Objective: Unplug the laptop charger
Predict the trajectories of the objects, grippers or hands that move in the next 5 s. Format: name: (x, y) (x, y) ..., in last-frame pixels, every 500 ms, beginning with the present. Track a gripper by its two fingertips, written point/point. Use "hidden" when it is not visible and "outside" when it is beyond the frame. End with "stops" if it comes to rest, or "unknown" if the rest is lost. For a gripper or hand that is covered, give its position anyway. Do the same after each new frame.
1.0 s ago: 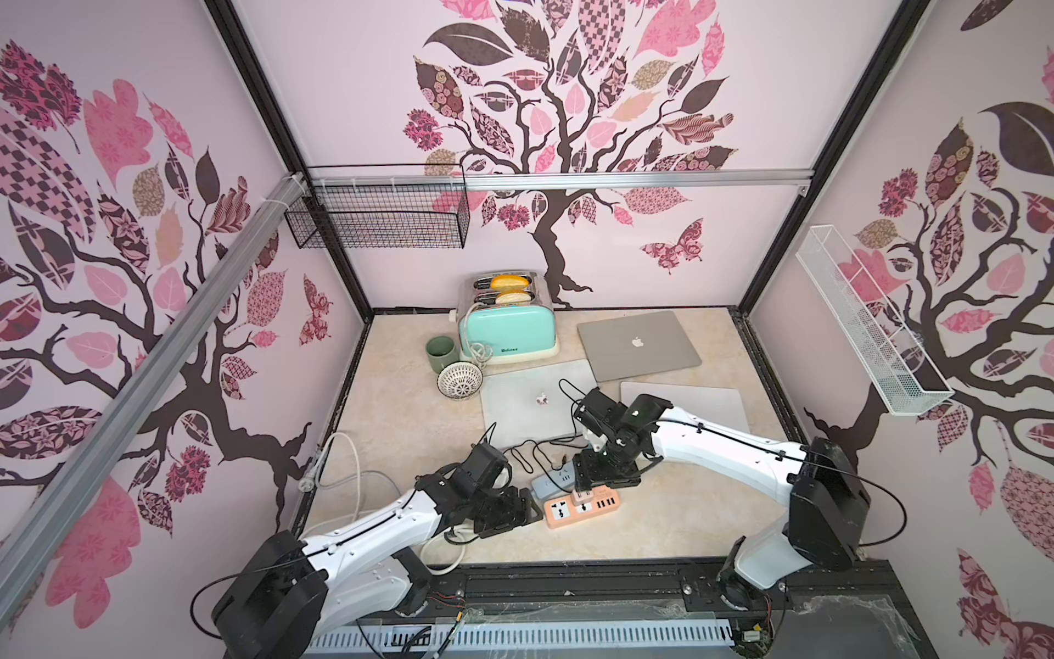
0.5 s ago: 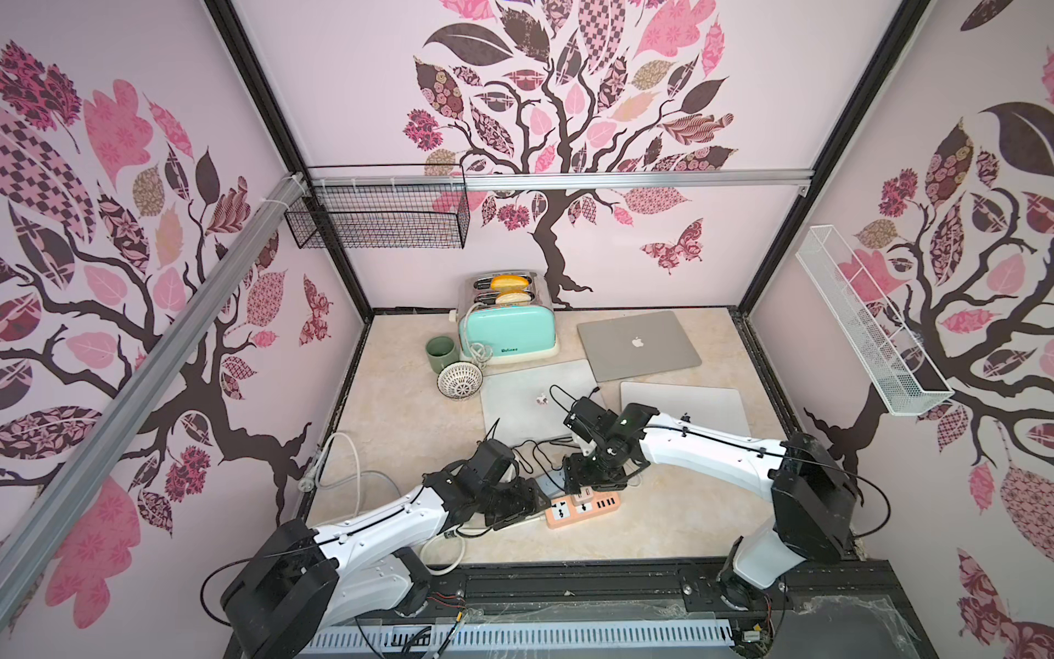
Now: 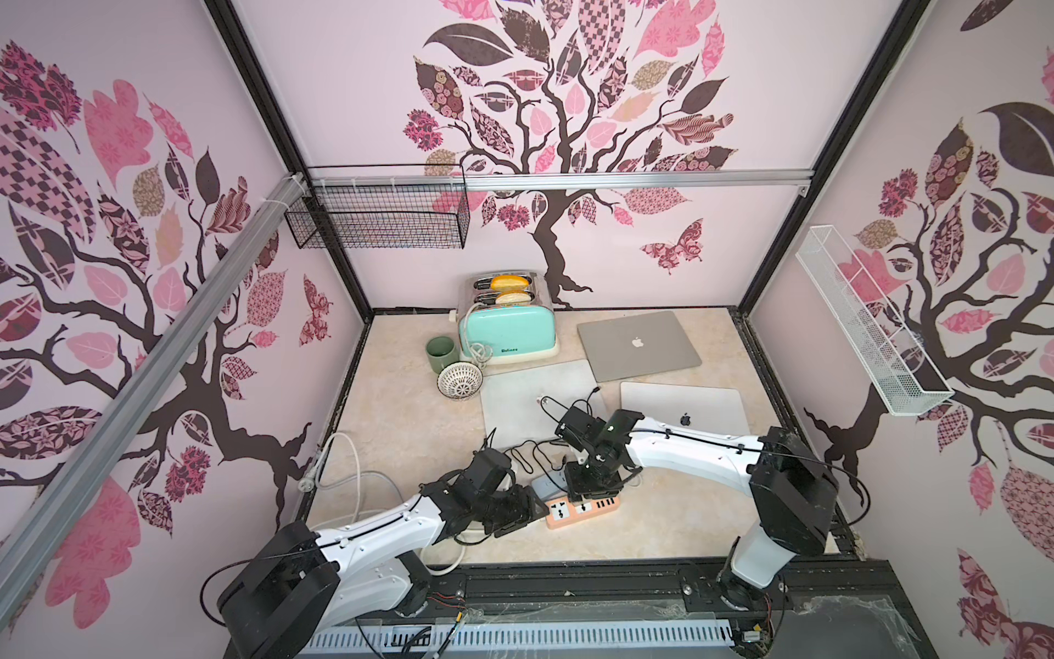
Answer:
pink charger plug: (586, 494) hidden hidden hidden (665, 499) (660, 501) (655, 519) stops
robot's left gripper: (527, 524)/(548, 514) (536, 518)/(556, 511) (547, 515)/(564, 512) (541, 519)/(558, 516) (513, 533)/(539, 532) (528, 487)/(570, 493) (511, 484)/(551, 488) (507, 452)/(549, 455) (454, 415)/(499, 415) (398, 397)/(438, 388) (400, 405)/(439, 397)
robot's right gripper: (570, 500)/(591, 498) (573, 499)/(590, 497) (580, 496)/(598, 495) (577, 481)/(593, 483) (656, 487)/(672, 494) (649, 499)/(668, 506) (636, 476)/(668, 488) (641, 409)/(683, 414) (683, 406)/(723, 418) (662, 397)/(698, 395) (668, 394)/(705, 396)

